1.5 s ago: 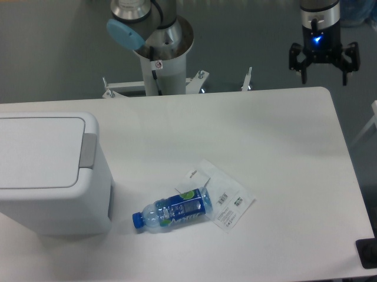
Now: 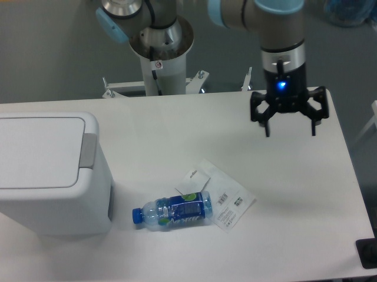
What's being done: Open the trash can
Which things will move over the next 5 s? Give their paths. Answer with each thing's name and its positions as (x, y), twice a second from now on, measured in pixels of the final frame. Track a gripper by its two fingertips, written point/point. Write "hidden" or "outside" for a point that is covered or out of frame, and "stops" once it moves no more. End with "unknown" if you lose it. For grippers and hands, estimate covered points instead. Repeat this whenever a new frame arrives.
gripper: (312, 134)/(270, 134) (284, 143)/(239, 150) (223, 152)/(176, 162) (160, 153)/(112, 158) (140, 152)/(94, 154) (137, 152)/(92, 154) (135, 153)/(89, 154) (135, 154)/(91, 155) (135, 153)/(90, 154) (136, 153)/(91, 155) (139, 155)/(94, 156)

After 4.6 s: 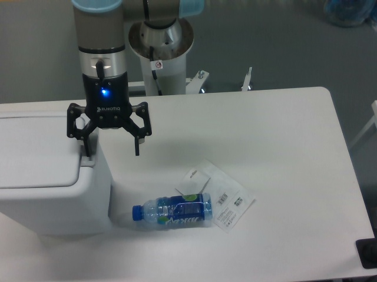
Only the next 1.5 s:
gripper: (136, 153)/(91, 155) (139, 154)/(95, 156) (176, 129)/(128, 133) (278, 120)/(234, 132)

